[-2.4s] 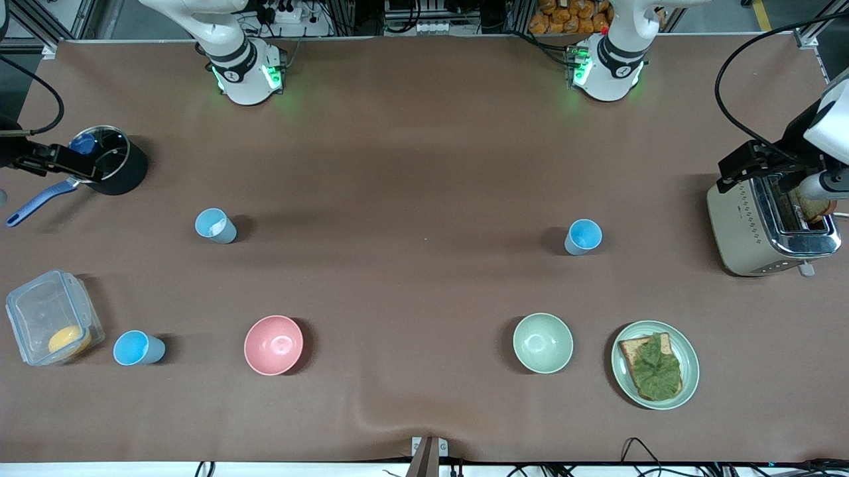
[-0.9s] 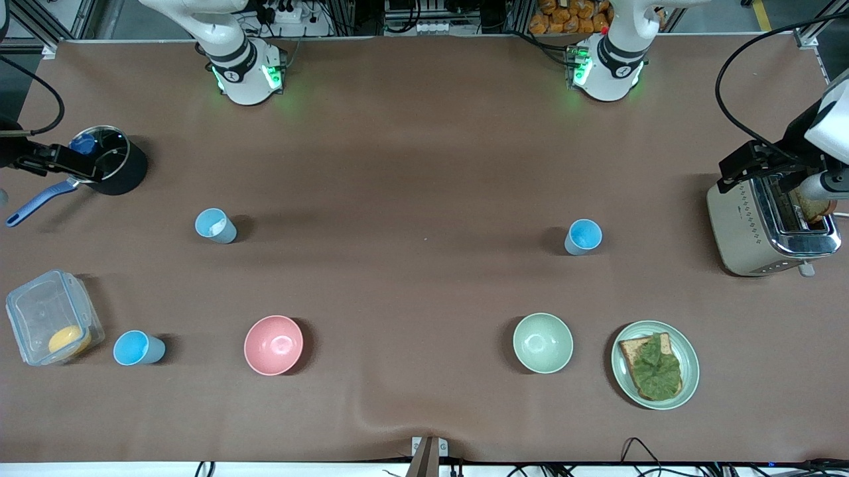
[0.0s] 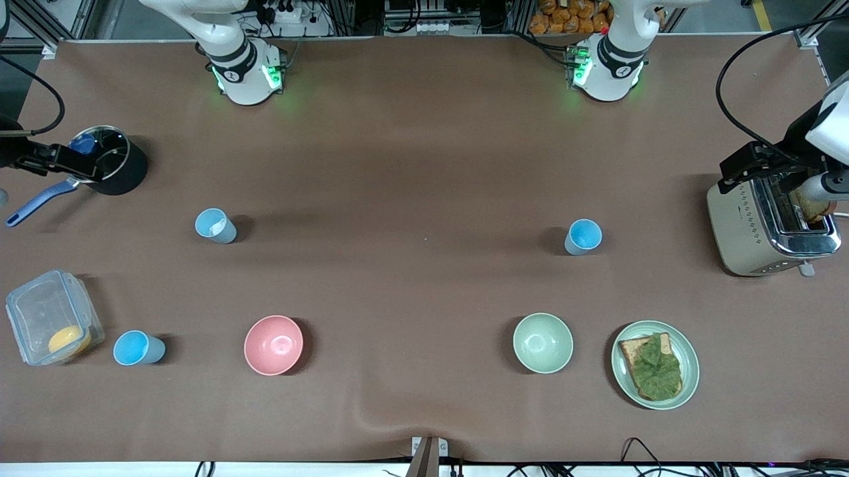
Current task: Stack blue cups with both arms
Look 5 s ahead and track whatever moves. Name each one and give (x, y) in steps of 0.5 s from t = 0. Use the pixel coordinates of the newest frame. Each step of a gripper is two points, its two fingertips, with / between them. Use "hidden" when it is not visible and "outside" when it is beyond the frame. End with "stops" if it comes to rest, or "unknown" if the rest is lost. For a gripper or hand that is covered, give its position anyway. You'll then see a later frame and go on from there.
light blue cup: (215, 225) (215, 225) (215, 225) (215, 225) (215, 225) (215, 225) (215, 225) (219, 223) (253, 228) (353, 232) (405, 231)
robot's right gripper: (50, 171)/(100, 177) (50, 170)/(101, 176) (52, 170)/(102, 176) (86, 198)/(131, 198) (136, 227)/(173, 227) (168, 225)/(203, 224) (177, 221)/(211, 220) (196, 220)/(205, 220) (225, 225)/(227, 225) (347, 225)/(349, 225) (425, 221)/(426, 221)

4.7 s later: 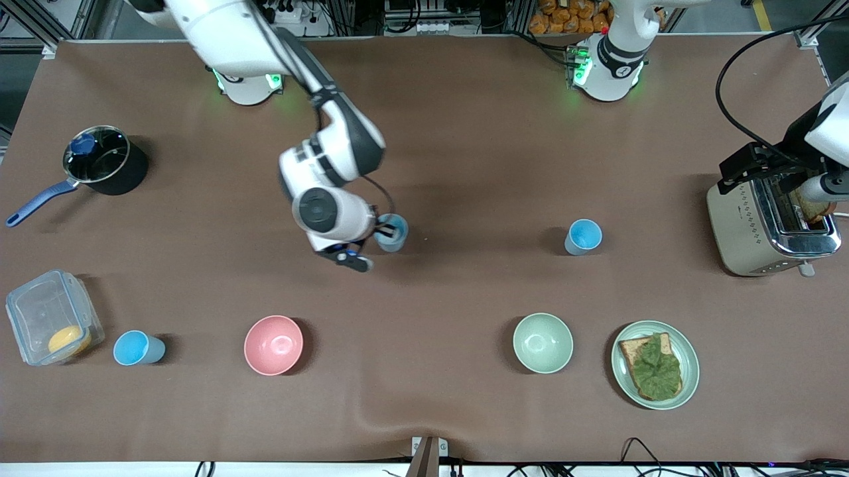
light blue cup: (390, 233) (411, 230) (432, 227) (454, 224) stops
blue cup: (582, 237) (582, 237) (582, 237) (582, 237) (582, 237) (582, 237) (582, 237) (582, 237) (584, 237) (569, 244) (507, 230)
robot's left gripper: (722, 190)/(779, 189) (722, 190)/(778, 189) (717, 191)/(773, 190) (689, 211)/(743, 212) (640, 238)/(684, 239) (606, 239)/(644, 241) (586, 236)/(621, 239) (585, 237)/(615, 239) (595, 239)/(599, 239) (591, 248)/(593, 249) (522, 233)/(523, 233)
robot's right gripper: (377, 225)/(378, 225) (437, 216)/(438, 217) (442, 214)/(452, 218) (378, 218)/(412, 232) (266, 234)/(306, 243) (173, 237)/(216, 244) (105, 227)/(149, 232) (46, 171)/(96, 178) stops

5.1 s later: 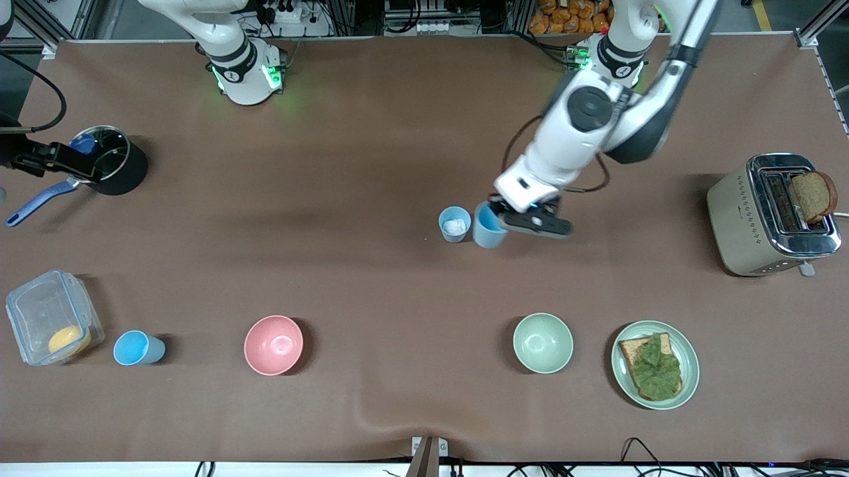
blue cup: (490, 225) (448, 209) (452, 215) stops
robot's left gripper: (504, 225)/(505, 225) (460, 210)/(461, 210) (466, 218)/(467, 218) (471, 221)/(473, 221) (471, 219)/(472, 219) (471, 219)/(472, 219) (467, 218)/(476, 220) (466, 219)/(476, 220) (489, 230)/(516, 232) (593, 235)/(636, 229) (681, 205)/(727, 190)

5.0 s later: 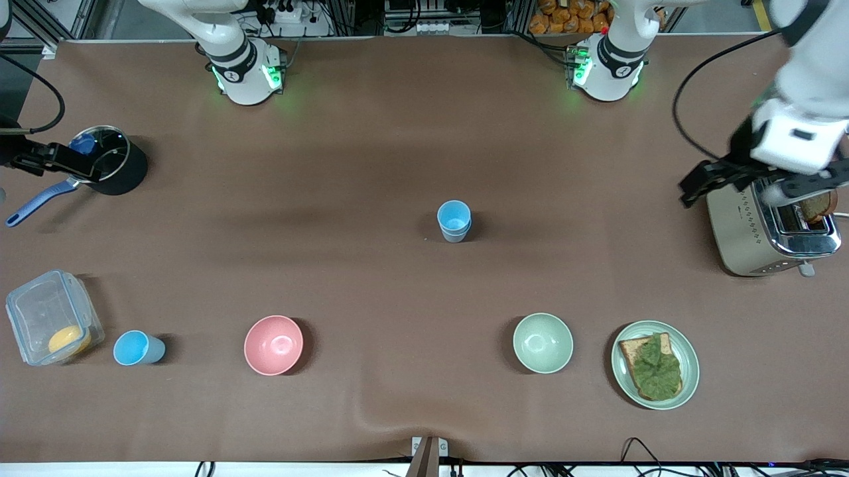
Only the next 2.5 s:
robot's left gripper: (686, 204)/(733, 189) (751, 188)/(804, 175) (741, 194)/(791, 182) (742, 194)/(793, 182) (742, 195)/(793, 182) (737, 190)/(787, 178)

